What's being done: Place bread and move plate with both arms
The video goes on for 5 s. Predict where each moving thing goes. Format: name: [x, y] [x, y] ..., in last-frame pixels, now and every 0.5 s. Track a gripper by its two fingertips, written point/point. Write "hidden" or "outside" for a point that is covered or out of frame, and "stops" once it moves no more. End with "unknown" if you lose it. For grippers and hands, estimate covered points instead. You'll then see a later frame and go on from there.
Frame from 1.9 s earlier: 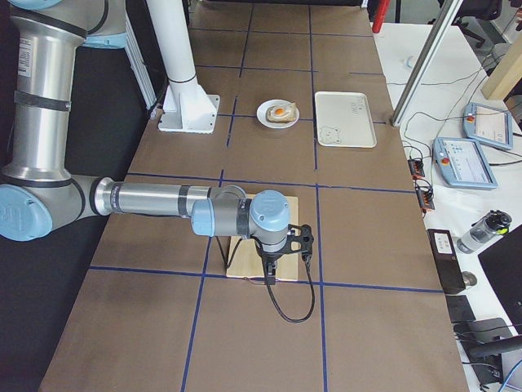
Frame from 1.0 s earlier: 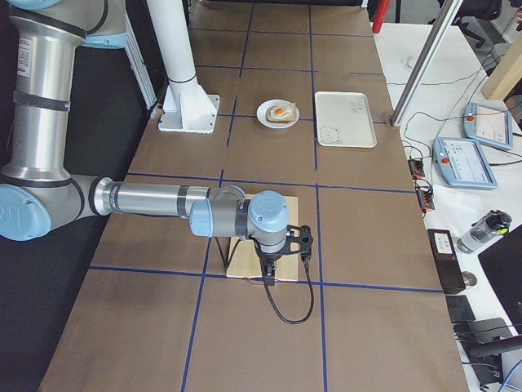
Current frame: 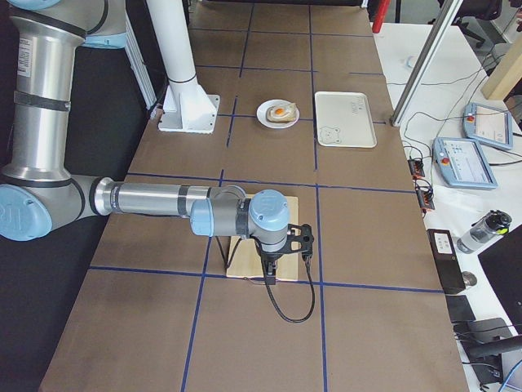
robot's right gripper: [272, 248]/[271, 278] [277, 245]/[277, 275] [282, 238]/[281, 266] [279, 227]/[278, 254] [273, 221]/[272, 246] [271, 219]/[269, 242] [268, 227]/[266, 246] [267, 232]/[266, 248] [268, 230]/[267, 247] [268, 230]/[267, 246] [268, 236]/[268, 240]

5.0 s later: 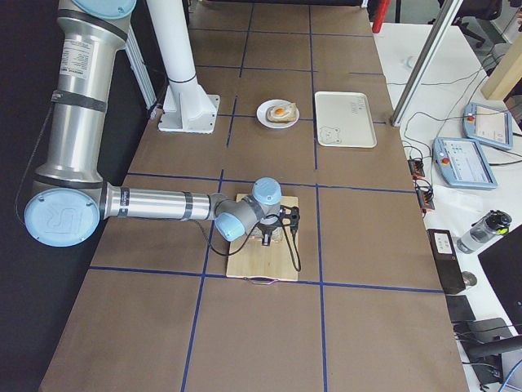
plain bread slice: [264, 229] [270, 215] [275, 201] [280, 187] [280, 154] [280, 119] [279, 104] [277, 109] stops
robot's left gripper: outside/[285, 5] outside/[285, 5] outside/[285, 5] outside/[285, 5] outside/[285, 5] outside/[285, 5] outside/[283, 6] outside/[282, 6] outside/[283, 6] [289, 2]/[287, 6] [296, 5]/[296, 8]
robot's right gripper: [268, 236]/[268, 240] [269, 236]/[269, 237] [273, 224]/[273, 225] [284, 192]/[284, 193] [299, 133]/[299, 134] [285, 105]/[285, 106] [278, 107]/[278, 107] [276, 114]/[276, 114] [278, 110]/[277, 116] [293, 101]/[290, 119] [305, 110]/[303, 127]

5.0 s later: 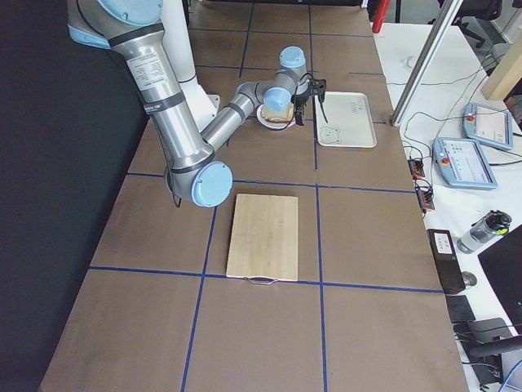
robot's left gripper: [296, 5]/[296, 8] [296, 23]/[298, 24] [290, 50]/[294, 48] [282, 78]/[288, 73] [276, 92]/[281, 89] [273, 99]/[277, 97] [270, 103]/[273, 101] [266, 107]/[269, 105] stops
robot's right gripper: [304, 109]/[303, 126] [310, 139]/[314, 156] [306, 171]/[315, 190] [296, 188]/[303, 212] [297, 194]/[302, 219] [297, 195]/[303, 220] [297, 195]/[302, 220] [298, 197]/[303, 222] stops

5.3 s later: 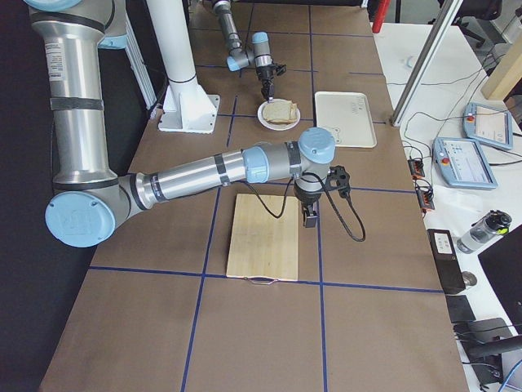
plain bread slice: [278, 109] [289, 104] [300, 99] [311, 94] [338, 103] [348, 110] stops
round white plate: [279, 115] [289, 110] [299, 104] [309, 98] [335, 106] [345, 112] stops
toast with fried egg: [281, 114] [292, 109] [302, 104] [312, 98] [338, 106] [349, 112] stops
robot's left gripper: [267, 109]/[268, 109] [268, 103]/[269, 103] [273, 98]/[274, 98] [294, 94]/[294, 93] [325, 104]/[325, 103] [327, 109]/[327, 108] [324, 106]/[331, 102] [314, 84]/[325, 83] [302, 48]/[307, 55] [294, 20]/[293, 29] outside/[287, 7]
robot's right gripper: [301, 199]/[306, 224] [301, 201]/[307, 226] [301, 205]/[307, 230] [301, 206]/[307, 231] [300, 206]/[306, 231] [300, 207]/[306, 232] [299, 208]/[305, 233] [299, 208]/[304, 233] [297, 210]/[302, 236] [294, 216]/[299, 242] [279, 233]/[283, 260]

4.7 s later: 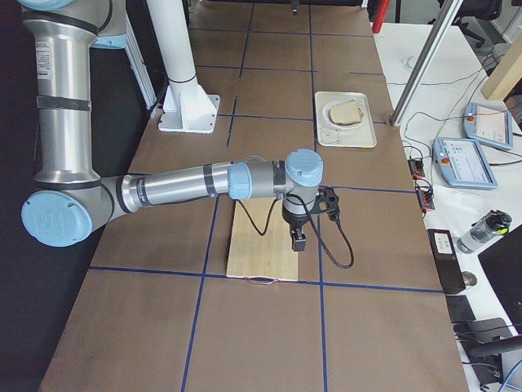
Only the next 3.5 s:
robot's left gripper: [292, 9]/[290, 18] outside/[285, 4] outside/[278, 4] outside/[278, 4] outside/[282, 4] stops
robot's right gripper: [289, 222]/[294, 249] [272, 239]/[276, 267] [264, 247]/[266, 276] [265, 247]/[267, 277] [267, 248]/[269, 277] [267, 248]/[268, 278] [263, 254]/[263, 284] [261, 258]/[261, 288]

